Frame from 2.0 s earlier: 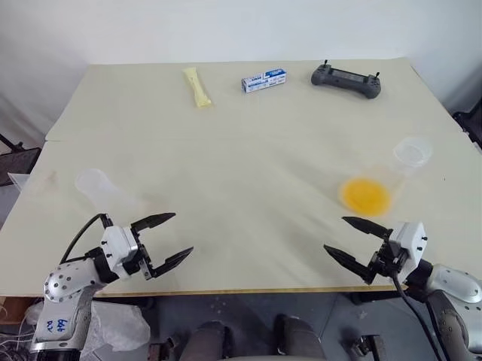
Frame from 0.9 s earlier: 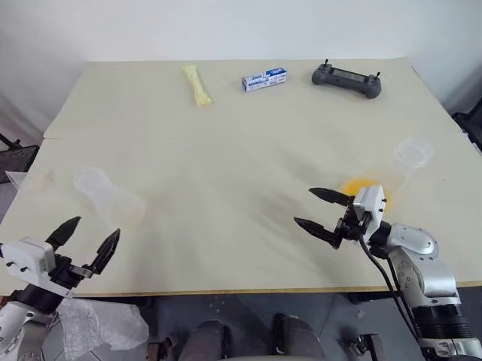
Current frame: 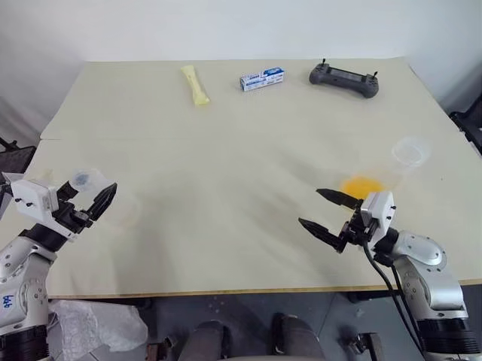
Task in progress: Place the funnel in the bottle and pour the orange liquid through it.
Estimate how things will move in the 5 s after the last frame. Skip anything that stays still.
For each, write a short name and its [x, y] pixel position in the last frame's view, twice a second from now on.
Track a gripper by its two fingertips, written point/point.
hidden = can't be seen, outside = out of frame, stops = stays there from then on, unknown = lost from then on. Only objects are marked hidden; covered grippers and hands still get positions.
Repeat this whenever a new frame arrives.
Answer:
small translucent conical flask: [109, 198] [147, 184] [184, 178] [210, 182] [236, 185] stops
left gripper: [84, 175]/[117, 183] [139, 159]/[159, 171] [182, 154]/[197, 173] [211, 160]/[224, 184] [241, 165]/[250, 196] [169, 175]/[188, 198] [83, 187]/[114, 203] [4, 197]/[47, 200] [0, 180]/[24, 180] [0, 171]/[28, 171] [1, 167]/[36, 170]
right gripper: [316, 190]/[298, 219] [319, 189]/[300, 218] [322, 189]/[303, 218] [326, 191]/[304, 219] [329, 193]/[306, 220] [326, 188]/[305, 218] [322, 185]/[304, 215] [318, 183]/[302, 214] [319, 190]/[304, 221] [325, 192]/[308, 223] [325, 193]/[308, 223]

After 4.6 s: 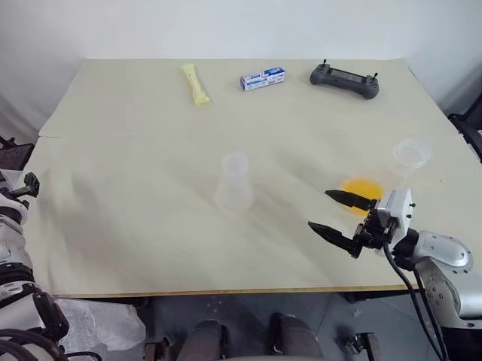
clear plastic funnel: [21, 180] [21, 180] [21, 179] [22, 177] [28, 171] [62, 155] [146, 127] [199, 117] [223, 122] [225, 132] [226, 136]
left gripper: [0, 171]/[31, 172] [1, 166]/[37, 169] [2, 161]/[42, 167] [8, 162]/[45, 167] [31, 171]/[39, 170] [65, 159]/[69, 159] [145, 133]/[148, 136] [188, 122]/[189, 128] [209, 121]/[211, 127] [210, 127]/[211, 133] [211, 132]/[213, 138]
right gripper: [325, 192]/[308, 222] [325, 193]/[308, 223] [325, 194]/[307, 224] [325, 194]/[307, 224] [326, 193]/[308, 223] [327, 190]/[309, 219] [329, 184]/[310, 214] [325, 176]/[304, 209] [317, 177]/[295, 212] stops

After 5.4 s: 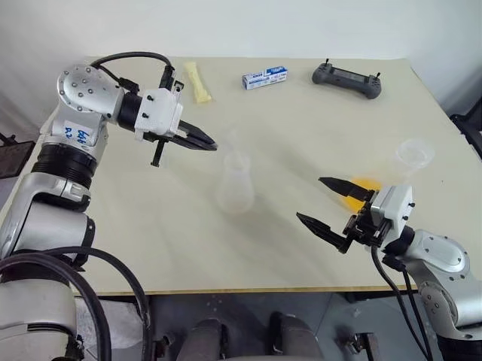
clear plastic funnel: [230, 146] [235, 155] [235, 156] [235, 156] [235, 156] [235, 156] [235, 156] [235, 156] [233, 156] stops
large clear plastic bottle: [384, 178] [384, 178] [384, 178] [384, 178] [384, 178] [384, 178] [384, 178] [384, 178] [357, 153] [309, 135] [287, 117]
left gripper: [217, 144]/[218, 150] [226, 147]/[220, 162] [237, 114]/[220, 162] [212, 134]/[211, 175] [203, 174]/[210, 205] [202, 173]/[209, 205] [201, 175]/[209, 208] [200, 174]/[209, 207] [200, 166]/[207, 199] [200, 161]/[205, 194] [200, 158]/[204, 191]
right gripper: [318, 178]/[296, 213] [319, 179]/[297, 213] [328, 177]/[304, 210] [372, 187]/[337, 210] [432, 203]/[385, 210] [435, 171]/[392, 179] [424, 156]/[381, 162] [409, 149]/[381, 153] [377, 119]/[348, 128] [307, 104]/[288, 129] [267, 93]/[258, 125]

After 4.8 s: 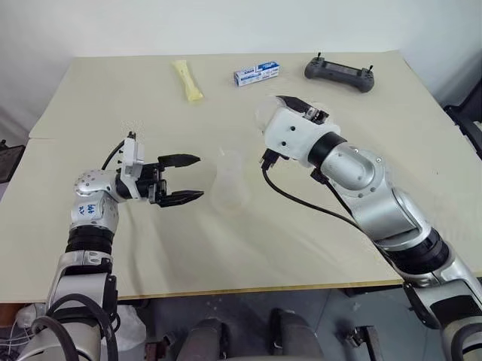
large clear plastic bottle: [289, 125] [283, 104] [276, 95] [272, 95] [271, 97] [270, 95] [270, 95] [270, 94] [269, 91] [268, 88] [267, 86]
left gripper: [200, 159]/[204, 193] [199, 156]/[203, 190] [193, 151]/[199, 185] [190, 150]/[196, 183] [193, 150]/[198, 183] [195, 152]/[200, 184] [197, 152]/[202, 184] [199, 153]/[204, 185] stops
right gripper: [276, 96]/[264, 126] [254, 88]/[250, 122] [239, 89]/[243, 123] [234, 97]/[240, 127] [232, 103]/[239, 132] [231, 104]/[239, 132] [232, 106]/[240, 133] [231, 108]/[240, 134] [229, 107]/[239, 132] [227, 105]/[238, 129] [226, 104]/[238, 128]

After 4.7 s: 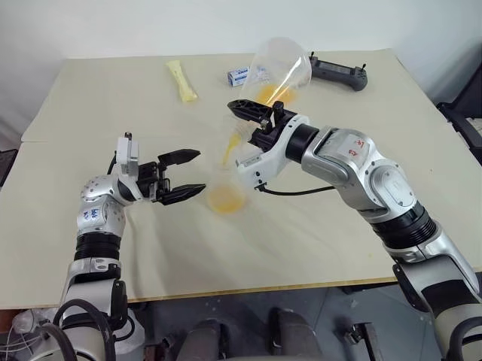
large clear plastic bottle: [267, 87] [267, 85] [266, 82] [266, 80] [265, 79] [264, 78] [264, 76] [264, 73] [288, 93] [315, 119] [343, 144]
left gripper: [201, 153]/[206, 185] [201, 153]/[206, 185] [201, 153]/[206, 185] [201, 153]/[206, 185] [201, 153]/[206, 185] [201, 153]/[206, 185] [201, 153]/[206, 185] [201, 153]/[206, 184] [195, 152]/[202, 183] [189, 153]/[198, 183] [183, 153]/[193, 183]
right gripper: [227, 105]/[238, 129] [226, 104]/[238, 127] [225, 103]/[237, 126] [225, 103]/[239, 125] [225, 104]/[239, 125] [224, 104]/[239, 125] [223, 102]/[238, 122] [223, 99]/[238, 120] [263, 100]/[264, 118] [311, 108]/[299, 119] [360, 117]/[334, 120]

